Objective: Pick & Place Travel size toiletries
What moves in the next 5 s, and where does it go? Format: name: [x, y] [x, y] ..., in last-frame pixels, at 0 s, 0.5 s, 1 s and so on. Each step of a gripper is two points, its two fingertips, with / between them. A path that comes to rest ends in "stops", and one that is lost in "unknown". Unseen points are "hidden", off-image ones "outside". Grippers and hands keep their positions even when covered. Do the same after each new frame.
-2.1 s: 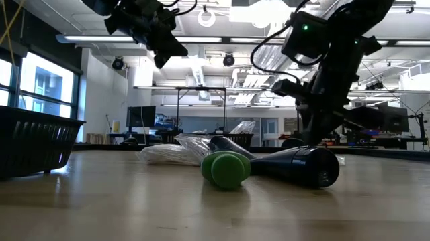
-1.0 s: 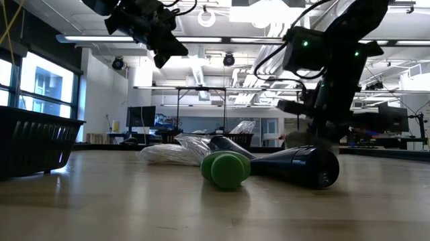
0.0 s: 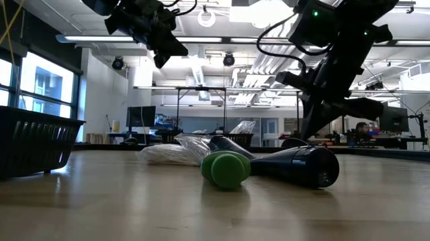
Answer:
clear plastic packet with dark comb: hidden hidden hidden hidden hidden hidden hidden hidden [274, 149] [269, 144] [259, 112]
robot's right gripper: [304, 138]/[304, 138] [305, 137]/[305, 137] [304, 137]/[304, 137] [308, 141]/[320, 145] [304, 153]/[319, 163] [301, 150]/[313, 164] [292, 150]/[305, 161] [284, 149]/[293, 160] [280, 146]/[286, 154] [280, 144]/[281, 145] [271, 102]/[271, 103]

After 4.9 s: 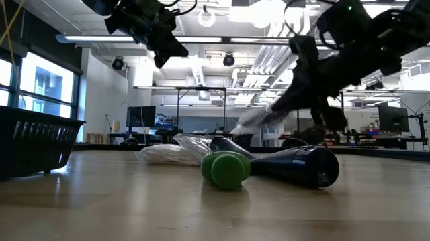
clear plastic packet with dark comb: [259, 120] [259, 76] [244, 65] [234, 86] [229, 111] [232, 126] [236, 131] stops
robot's right gripper: [272, 111]/[272, 112] [267, 71]/[267, 71] [253, 57]/[254, 57] [233, 75]/[233, 75] [236, 106]/[236, 106] [235, 113]/[237, 113] [230, 107]/[239, 111] [227, 70]/[232, 75] [225, 60]/[230, 65] [223, 58]/[227, 63] [219, 52]/[223, 58]

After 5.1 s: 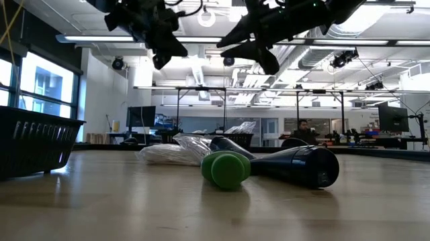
robot's left gripper: [186, 54]/[186, 53] [191, 41]/[191, 39] [199, 37]/[199, 35] outside outside outside outside outside outside [143, 1]/[143, 1] [141, 7]/[141, 6]
robot's right gripper: [218, 46]/[221, 54] [221, 46]/[225, 55] [244, 70]/[247, 78] [243, 74]/[245, 81] [236, 72]/[239, 79] [227, 61]/[230, 69] [225, 60]/[227, 68] [195, 36]/[198, 45] [218, 88]/[221, 93] [217, 80]/[221, 97] [217, 133]/[222, 144]

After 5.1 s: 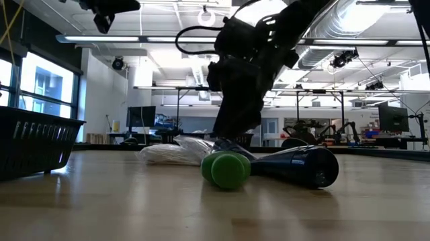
clear bag labelled Vanity Pack: [199, 149] [198, 149] [193, 149] [190, 148] [195, 130] [200, 78] [196, 48] [194, 44] [190, 36] [187, 28] [187, 29]
clear bag with white contents: [173, 155] [172, 155] [164, 155] stops
glossy dark grey tube: [235, 153] [235, 154] [236, 157] [237, 159] [243, 158] stops
robot's left gripper: [141, 8]/[141, 7] [140, 9]/[140, 8] [140, 10]/[140, 9] [140, 10]/[140, 10] [139, 12]/[139, 11] [139, 12]/[139, 11] [140, 15]/[140, 14] [149, 31]/[149, 20] [158, 37]/[161, 20] [175, 42]/[180, 25] [187, 40]/[192, 23]
robot's right gripper: [216, 132]/[221, 143] [216, 128]/[224, 137] [213, 138]/[217, 153] [212, 144]/[213, 146] [214, 131]/[214, 131] [212, 73]/[212, 73] [210, 44]/[210, 44] [209, 41]/[209, 41] [205, 32]/[205, 32] [203, 27]/[203, 27] [203, 27]/[203, 27]

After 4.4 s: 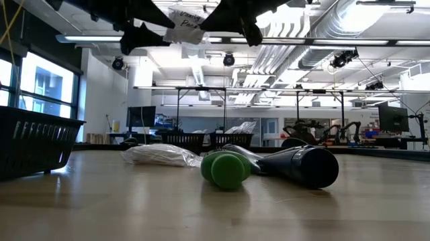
clear bag labelled Vanity Pack: [187, 28] [187, 29] [187, 29] [187, 28] [187, 27] [187, 26] [186, 26] [186, 25] [178, 61] [177, 92] [178, 118]
robot's left gripper: [170, 44]/[175, 27] [185, 40]/[190, 22] [188, 40]/[193, 23] [188, 40]/[193, 23] [189, 37]/[192, 27] [190, 34]/[191, 29] [190, 33]/[191, 30] [190, 32]/[191, 28] [179, 66]/[181, 64] [176, 113]/[178, 112] [178, 114]/[180, 114]
robot's right gripper: [203, 27]/[203, 27] [203, 27]/[203, 27] [203, 28]/[203, 28] [203, 28]/[203, 28] [203, 28]/[203, 28] [203, 28]/[203, 28] [202, 27]/[204, 30] outside/[226, 17] outside/[241, 5] outside/[241, 5] outside/[242, 7]

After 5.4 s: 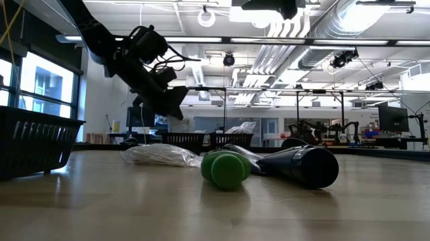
robot's left gripper: [175, 116]/[182, 116] [176, 114]/[184, 114] [177, 88]/[185, 86] [183, 63]/[188, 56] [192, 54]/[196, 43] [191, 53]/[195, 41] [183, 57]/[186, 43] [169, 63]/[172, 49] [143, 88]/[147, 78] [132, 97]/[131, 91] [131, 116]/[129, 113]
robot's right gripper: outside/[242, 7] outside/[242, 7] outside/[242, 7] outside/[242, 7] outside/[241, 5] outside/[237, 5] [225, 9]/[227, 18] [216, 23]/[218, 31] [215, 50]/[217, 57] [222, 66]/[224, 72] [227, 70]/[230, 77]

